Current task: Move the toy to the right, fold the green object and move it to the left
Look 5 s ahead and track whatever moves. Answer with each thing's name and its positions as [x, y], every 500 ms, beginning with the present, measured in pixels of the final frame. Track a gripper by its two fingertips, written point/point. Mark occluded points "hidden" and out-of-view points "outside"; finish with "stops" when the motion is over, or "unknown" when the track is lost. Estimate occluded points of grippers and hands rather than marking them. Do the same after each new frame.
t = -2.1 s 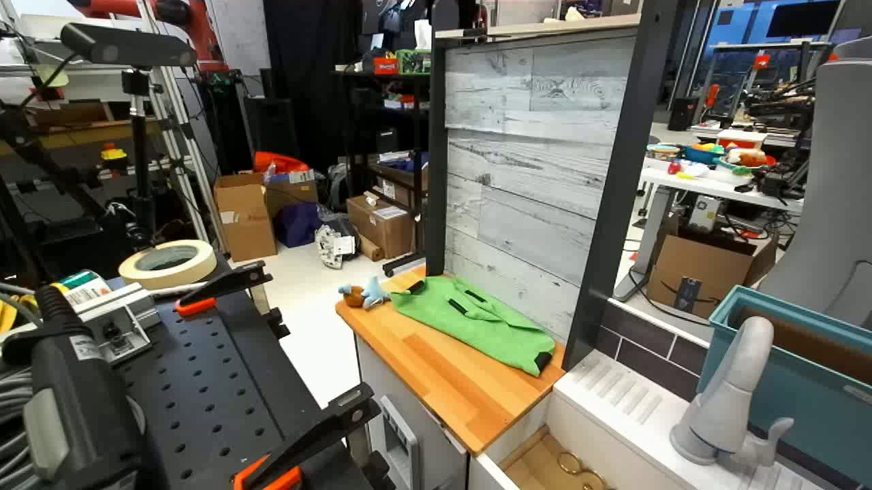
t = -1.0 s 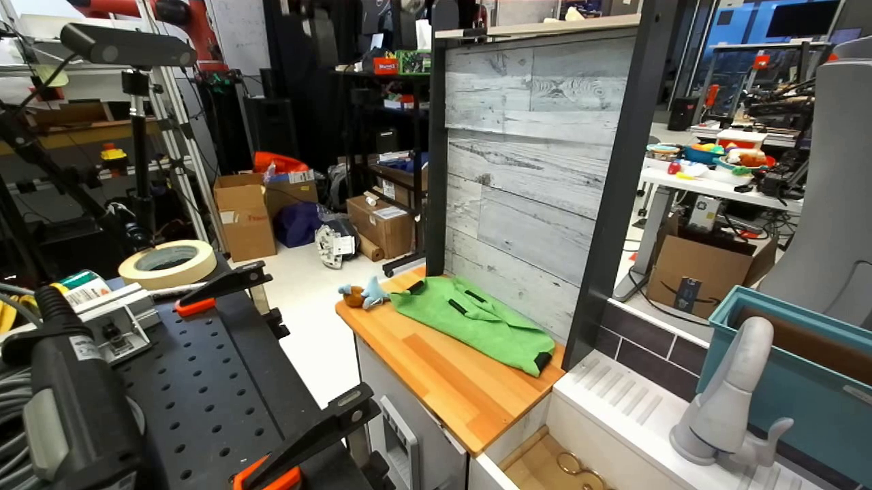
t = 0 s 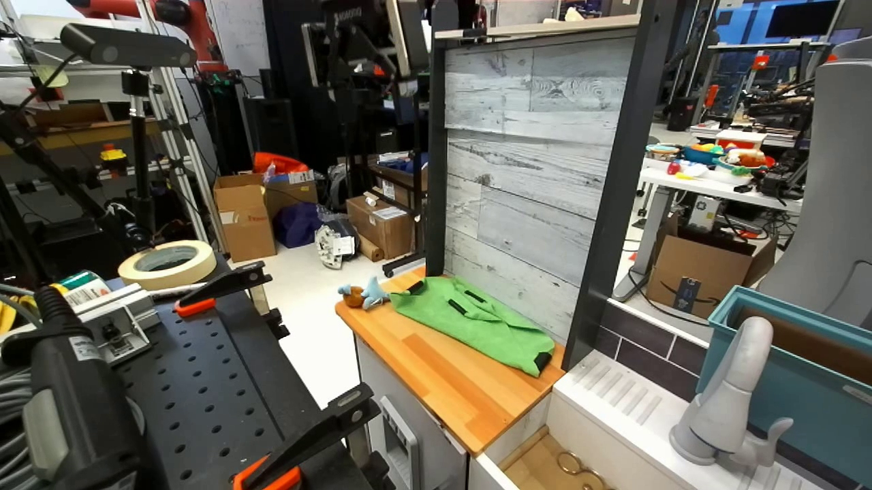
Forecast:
blue and brown plush toy: [364, 294] [364, 294] [364, 294] [363, 294] [361, 293] [358, 286] [370, 277] [412, 289] [454, 329] [479, 379] [489, 391]
gripper: [406, 122]/[354, 123] [372, 220]/[336, 203] [360, 269]/[334, 249] [377, 286]/[356, 267] [381, 289]/[370, 279] [373, 280]/[372, 279] [379, 263]/[377, 262] [428, 271]/[426, 271] [479, 312]/[477, 311] [495, 365]/[492, 365] [502, 375]/[500, 374]

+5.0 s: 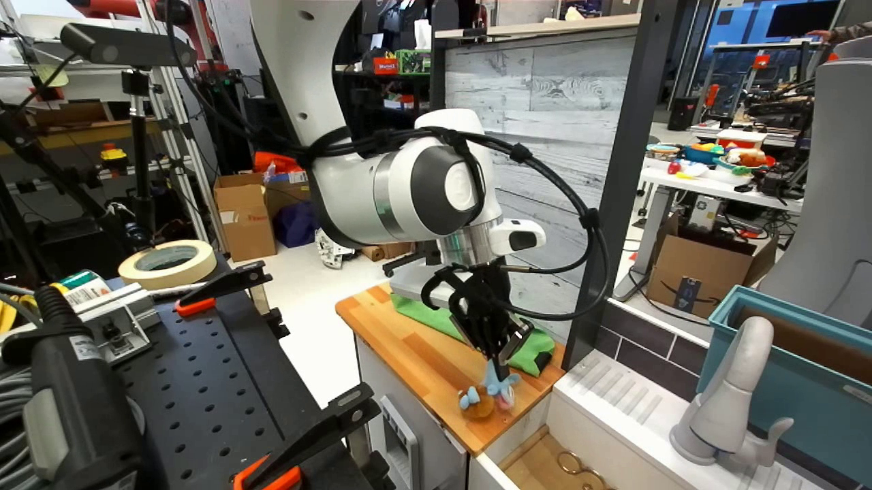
green cloth: [474, 321] [474, 321] [474, 321] [474, 321] [474, 321] [474, 326] [476, 327] [477, 319] [471, 310] [453, 306] [438, 306]
gripper: [502, 375]/[500, 374] [516, 359]/[493, 351] [544, 348]/[498, 331] [545, 364]/[502, 341] [555, 387]/[514, 360] [547, 384]/[527, 369] [540, 377]/[538, 375] [550, 337]/[548, 335] [503, 265]/[500, 264] [429, 255]/[427, 255] [401, 299]/[398, 298]

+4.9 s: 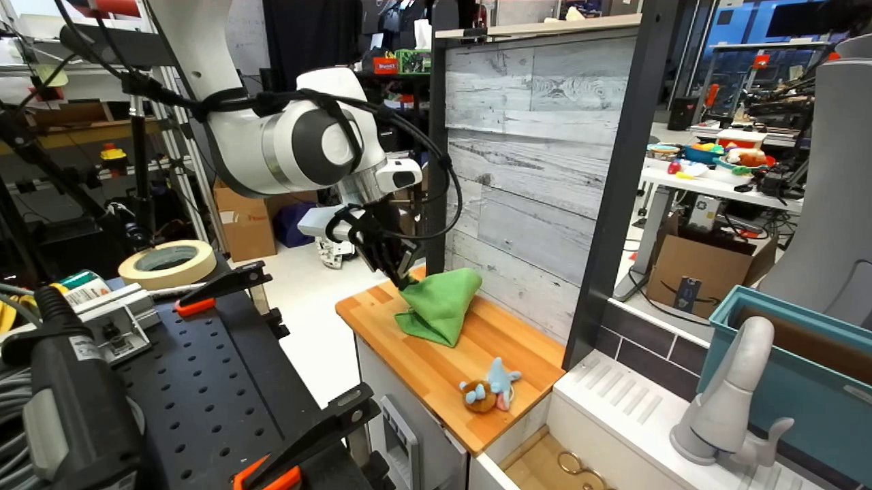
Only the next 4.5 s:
green cloth: [440, 304] [435, 309] [433, 309] [433, 309] [433, 309] [433, 315] [426, 317] [397, 320] [378, 326] [375, 331]
gripper: [404, 285]/[402, 285] [408, 312]/[393, 309] [450, 261]/[415, 255] [457, 276]/[422, 265] [448, 309]/[417, 291] [453, 327]/[425, 308] [445, 333]/[418, 314] [416, 340]/[390, 320] [394, 344]/[366, 325] [406, 327]/[377, 309]

